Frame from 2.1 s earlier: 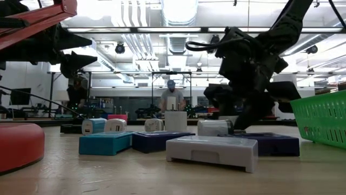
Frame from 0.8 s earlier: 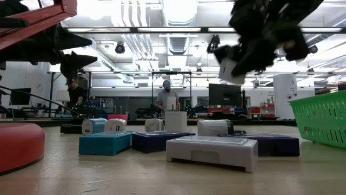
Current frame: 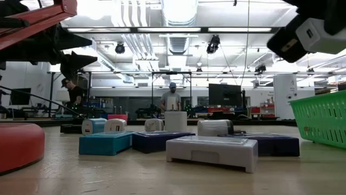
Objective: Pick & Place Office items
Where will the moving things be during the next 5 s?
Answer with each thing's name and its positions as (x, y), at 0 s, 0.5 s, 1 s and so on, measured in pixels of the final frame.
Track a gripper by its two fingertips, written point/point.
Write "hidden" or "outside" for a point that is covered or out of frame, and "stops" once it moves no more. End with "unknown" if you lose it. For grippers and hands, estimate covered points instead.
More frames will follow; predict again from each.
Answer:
white cube USB charger: (322, 36) (338, 70) hidden hidden hidden hidden hidden hidden hidden hidden hidden
robot's right gripper: (331, 34)/(314, 46) outside outside outside outside outside (331, 64)/(304, 72) (235, 44)/(231, 46) (199, 86)/(200, 85) (183, 102)/(186, 103) (183, 104)/(185, 105)

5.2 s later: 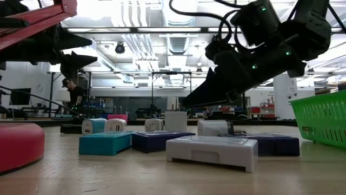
large white square charger: (176, 122) (175, 122) (175, 122) (173, 122) (170, 122) (176, 118) (197, 95) (258, 59) (319, 49) hidden hidden
robot's right gripper: (182, 105)/(184, 107) (177, 106)/(179, 108) (176, 114)/(179, 114) (175, 121)/(177, 122) (167, 125)/(169, 125) (173, 119)/(174, 119) (196, 93)/(195, 94) (253, 54)/(248, 61) outside/(342, 46) outside outside

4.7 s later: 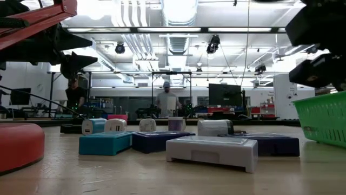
purple and white charger: (176, 125) (176, 125) (176, 125) (176, 125) (176, 125) (176, 125) (176, 125) (176, 125) (173, 125) (172, 125) (175, 117)
robot's right gripper: outside outside outside (287, 36)/(273, 44) (218, 41)/(216, 43) (182, 81)/(186, 79) (176, 106)/(181, 105) (174, 112)/(179, 110) (171, 123)/(175, 121) stops

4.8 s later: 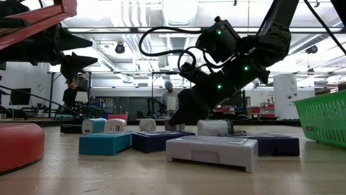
purple and white charger: (172, 125) (180, 106) (188, 86) (210, 65) (287, 43) (339, 36) hidden hidden hidden hidden hidden
robot's right gripper: (170, 124)/(174, 121) (170, 123)/(174, 121) (174, 103)/(177, 102) (208, 63)/(207, 64) (296, 34)/(284, 46) outside/(340, 52) outside outside outside/(344, 108) outside/(342, 107) (280, 57)/(265, 56)

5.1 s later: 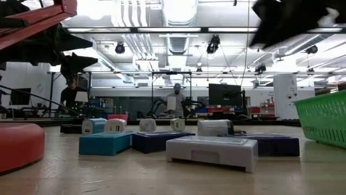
white charger with grey end: (215, 129) (215, 129) (215, 129) (215, 129) (215, 129) (215, 129) (215, 129) (215, 129) (215, 125) (221, 105) (227, 86)
robot's right gripper: (258, 48)/(247, 46) (210, 45)/(207, 52) (194, 92)/(191, 98) (198, 105)/(192, 109) (204, 114)/(198, 117) (212, 121)/(204, 124) (216, 129)/(208, 130) (216, 129)/(208, 130) (215, 130)/(211, 131) (216, 131)/(211, 131) (221, 107)/(215, 110)

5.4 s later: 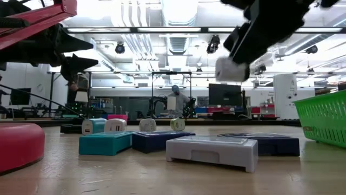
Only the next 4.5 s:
white charger with grey end: (232, 70) (285, 30) (325, 40) hidden hidden hidden hidden hidden hidden hidden
robot's right gripper: (235, 63)/(228, 69) (295, 9)/(280, 21) (344, 28)/(322, 39) outside outside outside outside (344, 68)/(311, 79) (231, 36)/(228, 43) (177, 69)/(185, 73)

